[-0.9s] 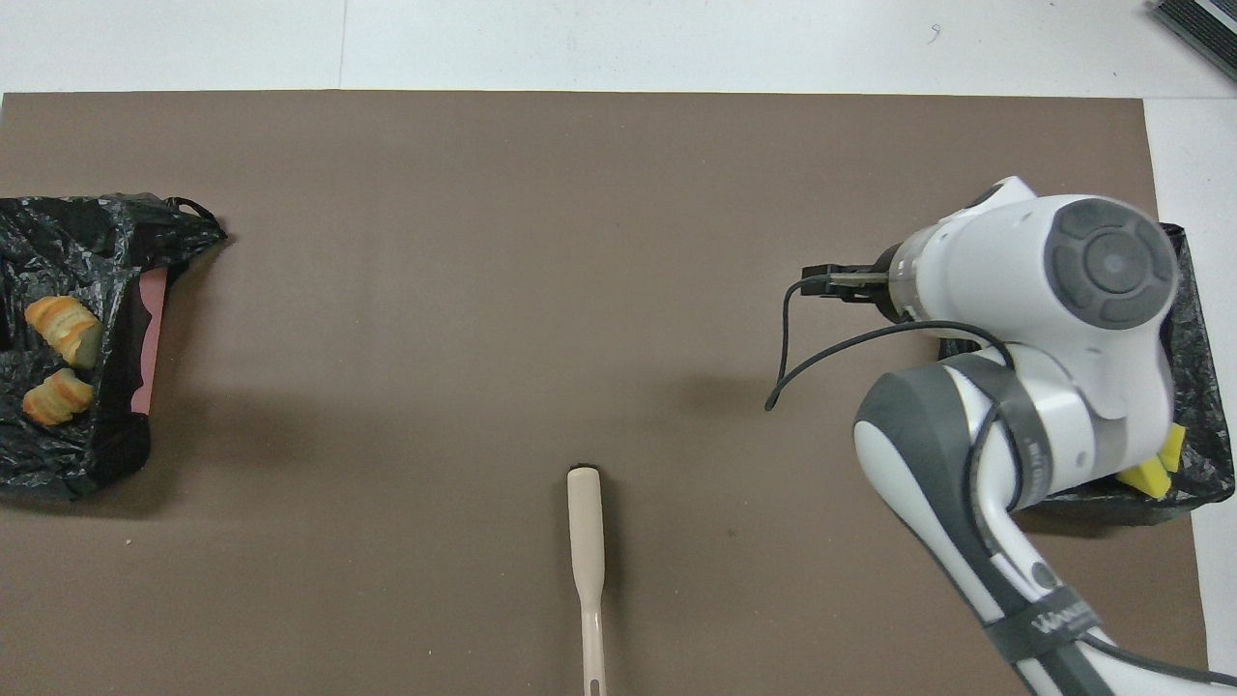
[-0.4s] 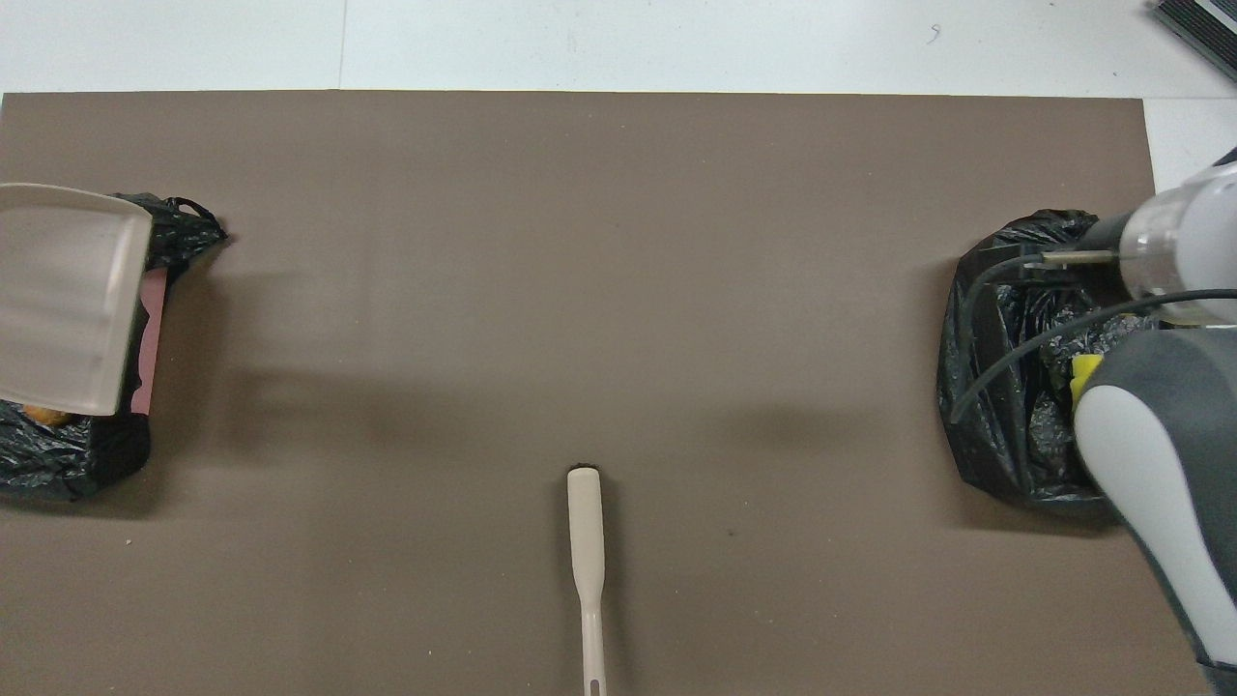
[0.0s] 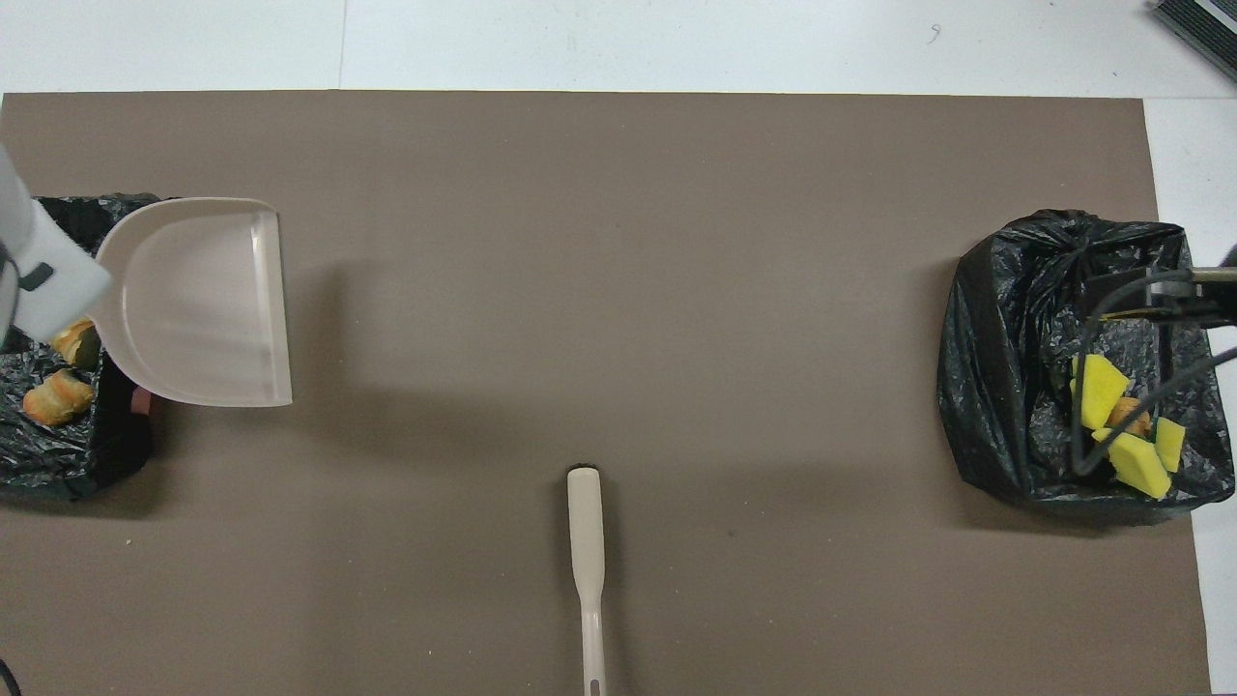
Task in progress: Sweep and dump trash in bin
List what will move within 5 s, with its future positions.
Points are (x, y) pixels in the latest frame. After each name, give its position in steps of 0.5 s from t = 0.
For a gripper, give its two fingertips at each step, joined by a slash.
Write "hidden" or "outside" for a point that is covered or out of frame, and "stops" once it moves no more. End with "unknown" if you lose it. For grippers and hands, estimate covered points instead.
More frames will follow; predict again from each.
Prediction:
beige dustpan: (166, 305) (353, 318) (495, 325) (572, 327) (588, 332) stops
robot's left gripper: (10, 313)/(8, 283) (238, 365)/(226, 340) (424, 401)/(404, 384) (546, 415)/(521, 408) (588, 411)/(564, 410) (608, 403)/(563, 403) (526, 322)/(453, 335) (396, 257)/(321, 265) (350, 246)/(270, 250) (292, 250)/(206, 253) (146, 307)/(45, 307)
robot's right gripper: (1202, 313)/(1089, 307) outside/(1155, 330) outside/(1138, 331) outside/(1126, 331) outside/(1125, 332) outside/(1124, 332) outside/(1124, 332) outside/(1124, 332) outside/(1124, 332) (1233, 348)/(1118, 338) (1193, 357)/(1079, 347)

